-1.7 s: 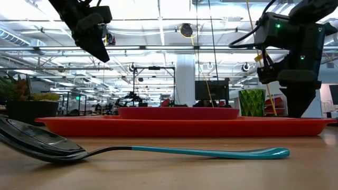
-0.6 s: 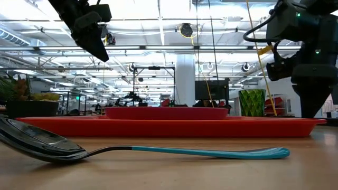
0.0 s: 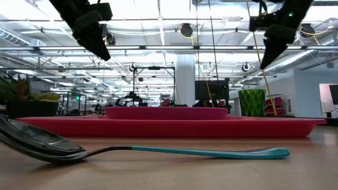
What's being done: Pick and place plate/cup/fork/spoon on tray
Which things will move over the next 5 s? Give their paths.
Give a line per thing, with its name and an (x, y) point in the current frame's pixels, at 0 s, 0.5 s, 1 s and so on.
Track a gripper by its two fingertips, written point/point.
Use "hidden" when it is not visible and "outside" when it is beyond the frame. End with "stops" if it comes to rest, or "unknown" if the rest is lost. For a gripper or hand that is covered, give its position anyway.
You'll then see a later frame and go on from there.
green textured cup: (252, 105) (252, 105) (252, 105) (252, 105) (252, 105) (252, 105) (253, 105) (253, 102) (242, 91) (232, 87) (228, 91)
robot's left gripper: (108, 61)/(110, 59) (108, 59)/(109, 58) (108, 58)/(108, 56) (108, 58)/(108, 56) (108, 58)/(108, 57) (107, 58)/(107, 57) (107, 57)/(107, 56) (109, 56)/(109, 54) (109, 56)/(109, 54) (112, 53)/(113, 51) (112, 53)/(112, 51)
robot's right gripper: (259, 64)/(259, 64) (247, 71)/(247, 71) (248, 81)/(248, 81) (249, 80)/(250, 81) (249, 86)/(250, 87) (248, 87)/(249, 88) (250, 93)/(250, 94) (256, 93)/(256, 93) (240, 76)/(240, 76) (232, 72)/(232, 72) (225, 80)/(225, 80)

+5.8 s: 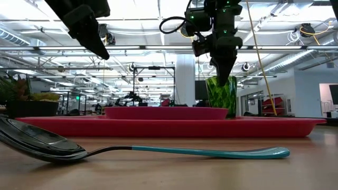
robot's left gripper: (109, 59)/(109, 58) (106, 59)/(106, 57) (106, 58)/(105, 56) (106, 58)/(105, 56) (96, 66)/(95, 65) (93, 93)/(89, 95) (105, 102)/(100, 103) (106, 105)/(101, 105) (111, 105)/(106, 106) (106, 118)/(100, 120) (114, 115)/(110, 117)
robot's right gripper: (225, 82)/(225, 82) (226, 85)/(226, 85) (228, 87)/(228, 87) (225, 84)/(225, 84) (223, 57)/(223, 58) (234, 42)/(235, 43) (238, 48)/(239, 49) stops

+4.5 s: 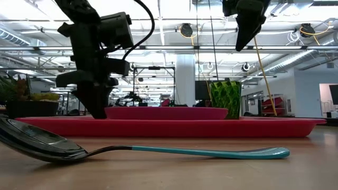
pink round plate: (166, 115) (170, 115) (174, 115) (177, 115) (180, 115) stops
robot's left gripper: (106, 118)/(100, 120) (114, 115)/(110, 117) (118, 114)/(114, 116) (123, 112)/(120, 113) (102, 118)/(98, 120) (99, 91)/(94, 91) (49, 54)/(43, 48) outside outside outside outside
robot's right gripper: (237, 48)/(238, 49) (236, 47)/(237, 49) (229, 45)/(230, 46) (225, 43)/(226, 44) (224, 42)/(225, 44) (218, 37)/(218, 39) (214, 35)/(214, 36) (207, 28)/(207, 30) (207, 32)/(207, 34) (205, 33)/(205, 35) (207, 28)/(206, 31)

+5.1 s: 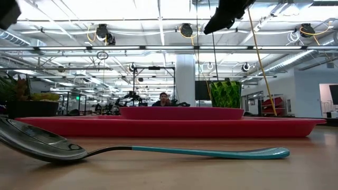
pink-handled fork: hidden hidden hidden hidden hidden hidden hidden hidden (2, 112) (3, 80) (25, 84)
robot's left gripper: outside outside outside outside outside outside outside outside outside outside (34, 86)/(36, 84)
robot's right gripper: (207, 28)/(206, 31) (207, 29)/(207, 32) (208, 30)/(208, 32) (209, 32)/(208, 35) (208, 32)/(208, 34) (208, 32)/(208, 34) (208, 32)/(208, 34) (208, 32)/(208, 34) (211, 34)/(209, 36) (214, 32)/(212, 34) (212, 20)/(211, 21)

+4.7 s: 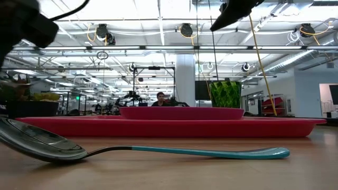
pink-handled fork: (6, 84) (37, 84) (69, 92) (78, 93) (80, 101) (79, 113) (83, 120) (84, 121) stops
robot's left gripper: outside (52, 88)/(54, 87) (85, 93)/(88, 92) (92, 95)/(94, 94) (86, 105)/(89, 104) (88, 112)/(91, 112) (94, 124)/(97, 123) (91, 124)/(94, 124) (90, 124)/(92, 124) (88, 124)/(98, 123) (88, 124)/(99, 123)
robot's right gripper: (214, 26)/(212, 28) (210, 14)/(208, 16) (211, 15)/(209, 17) (211, 15)/(209, 17) (214, 26)/(212, 26) (212, 25)/(210, 25) (213, 26)/(211, 26) stops

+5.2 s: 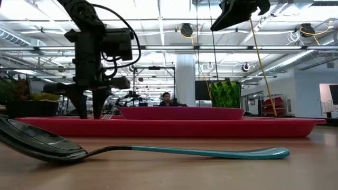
robot's left gripper: (87, 124)/(97, 123) (84, 125)/(94, 124) (84, 124)/(95, 124) (85, 124)/(95, 124) (86, 124)/(96, 123) (93, 107)/(102, 105) (128, 68)/(133, 65) (158, 33)/(161, 30) (169, 14)/(169, 9) (141, 3)/outside outside
robot's right gripper: (215, 28)/(212, 28) (215, 28)/(213, 28) (215, 28)/(213, 28) (215, 28)/(213, 28) (213, 26)/(211, 26) (212, 25)/(210, 26) (202, 13)/(201, 14) (197, 17)/(198, 18) (196, 15)/(196, 17) (192, 10)/(193, 14) (173, 17)/(175, 23)

